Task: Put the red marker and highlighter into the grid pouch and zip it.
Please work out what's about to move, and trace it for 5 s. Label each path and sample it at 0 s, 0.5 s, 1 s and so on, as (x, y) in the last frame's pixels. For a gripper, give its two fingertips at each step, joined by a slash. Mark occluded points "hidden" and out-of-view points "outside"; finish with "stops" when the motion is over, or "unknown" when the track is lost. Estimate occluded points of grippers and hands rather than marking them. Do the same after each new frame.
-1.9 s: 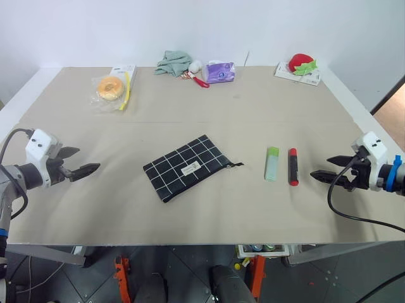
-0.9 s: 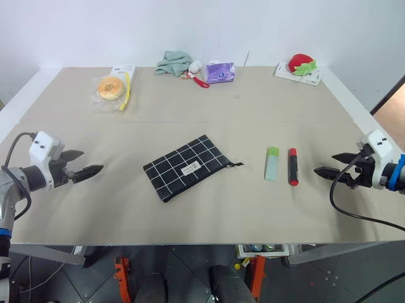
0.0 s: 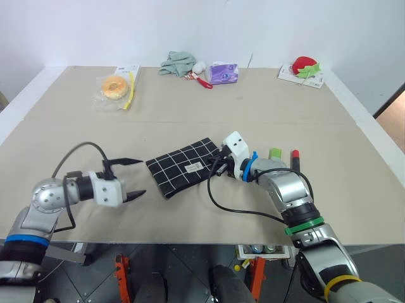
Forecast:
left gripper: (144, 161)/(146, 191) (168, 169)/(163, 193) (186, 167)/(177, 187) (190, 179)/(189, 182) (189, 178)/(187, 181) (188, 177)/(187, 181) (189, 178)/(188, 181) (191, 179)/(190, 182) (193, 179)/(192, 182) stops
right gripper: (209, 158)/(208, 161) (211, 160)/(209, 163) (211, 161)/(209, 164) (211, 161)/(210, 164) (215, 156)/(214, 160) (234, 156)/(221, 165) (236, 162)/(227, 169) (225, 168)/(223, 172) (212, 176)/(210, 179) (199, 183)/(198, 186) (210, 171)/(206, 178)

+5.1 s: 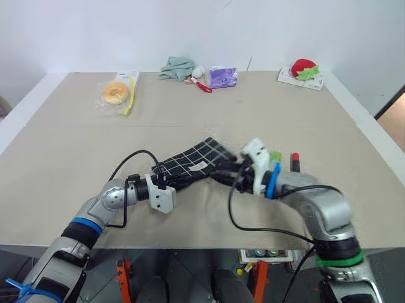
black grid pouch: (194, 163) (196, 160) (206, 160) (208, 158) (209, 158) (209, 158) (211, 158) (207, 157) (210, 154) (214, 151) (215, 151)
red and black marker: (296, 172) (297, 172) (301, 171) (273, 152) (261, 166) (258, 165) (249, 162) hidden hidden (232, 146) hidden
green highlighter: (274, 169) (275, 168) (275, 168) (275, 168) (275, 168) (275, 168) hidden hidden hidden (275, 168) (268, 159)
left gripper: (196, 177)/(194, 181) (193, 174)/(193, 177) (200, 165)/(200, 169) (202, 164)/(202, 167) (205, 165)/(205, 168) (205, 165)/(205, 169) (206, 165)/(206, 169) (206, 164)/(206, 167) (205, 159)/(205, 162) (203, 154)/(204, 157) (204, 154)/(205, 157)
right gripper: (216, 165)/(210, 175) (296, 153)/(277, 155) (300, 172)/(292, 174) (278, 154)/(275, 161) (267, 165)/(265, 172) (264, 164)/(262, 171) (251, 161)/(250, 168) (214, 160)/(213, 167) (246, 154)/(236, 160) (287, 148)/(266, 152) (278, 144)/(264, 152)

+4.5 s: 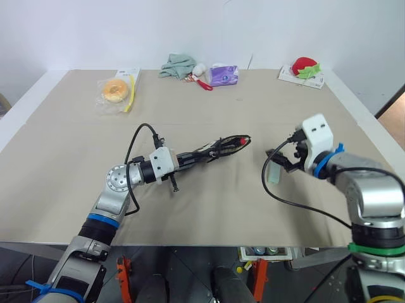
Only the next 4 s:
black grid pouch: (214, 151) (215, 151) (216, 152) (218, 151) (214, 154) (214, 153) (214, 151) (217, 152) (223, 152)
green highlighter: (275, 168) (268, 159) (261, 151) (254, 148) (227, 153) (227, 149) hidden hidden hidden
right gripper: (287, 148)/(266, 152) (278, 144)/(264, 152) (269, 141)/(261, 152) (261, 142)/(258, 156) (221, 147)/(221, 158) (227, 128)/(225, 162) (216, 139)/(215, 165) (237, 148)/(237, 151) (270, 145)/(270, 148)

